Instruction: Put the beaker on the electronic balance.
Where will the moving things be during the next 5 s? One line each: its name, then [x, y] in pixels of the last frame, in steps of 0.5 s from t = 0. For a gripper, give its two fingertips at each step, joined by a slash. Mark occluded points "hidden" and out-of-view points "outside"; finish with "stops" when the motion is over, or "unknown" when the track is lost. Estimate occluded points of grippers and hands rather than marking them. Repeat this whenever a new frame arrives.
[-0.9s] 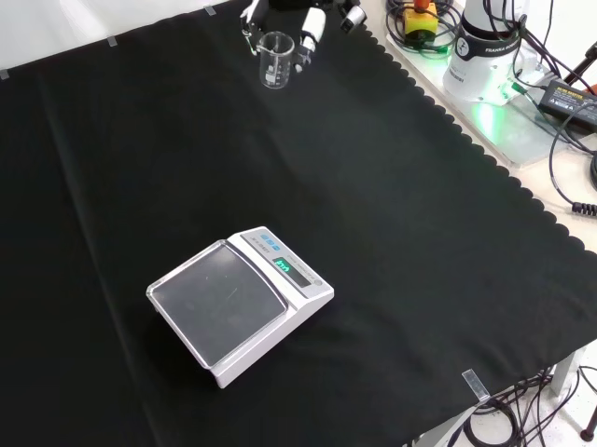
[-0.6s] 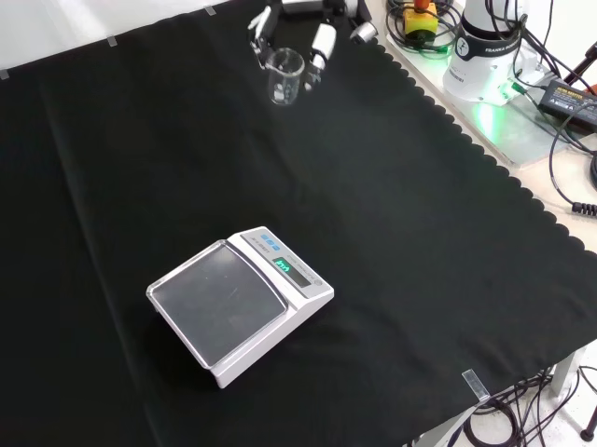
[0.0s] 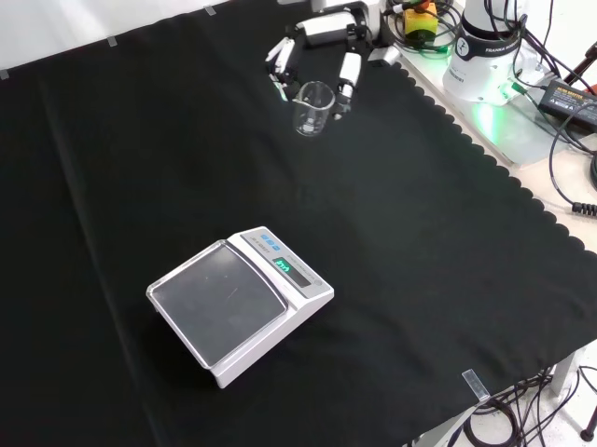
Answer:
clear glass beaker: [312, 109] [261, 95] [206, 103] [207, 184] [216, 213] [218, 244] [214, 264] [214, 275] [216, 278] stops
black and white robot gripper: [288, 96]/[338, 114] [240, 80]/[285, 101] [186, 91]/[229, 110] [185, 171]/[233, 183] [191, 200]/[243, 211] [192, 233]/[244, 240] [188, 255]/[240, 259] [187, 268]/[239, 270] [188, 273]/[242, 274] [180, 272]/[245, 268] [167, 245]/[243, 238]

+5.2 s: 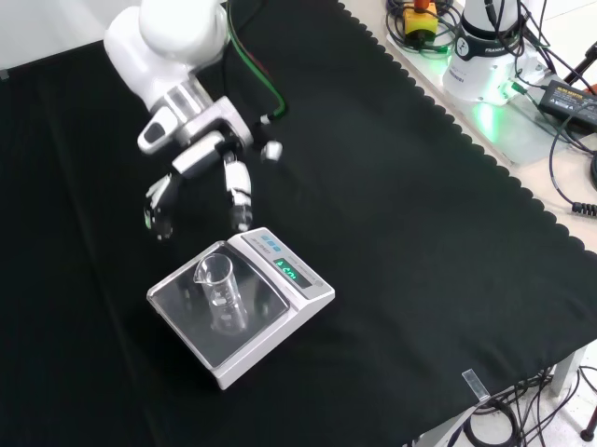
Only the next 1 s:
black and white robot gripper: [162, 234]/[243, 226] [182, 165]/[265, 145] [226, 109]/[308, 88]

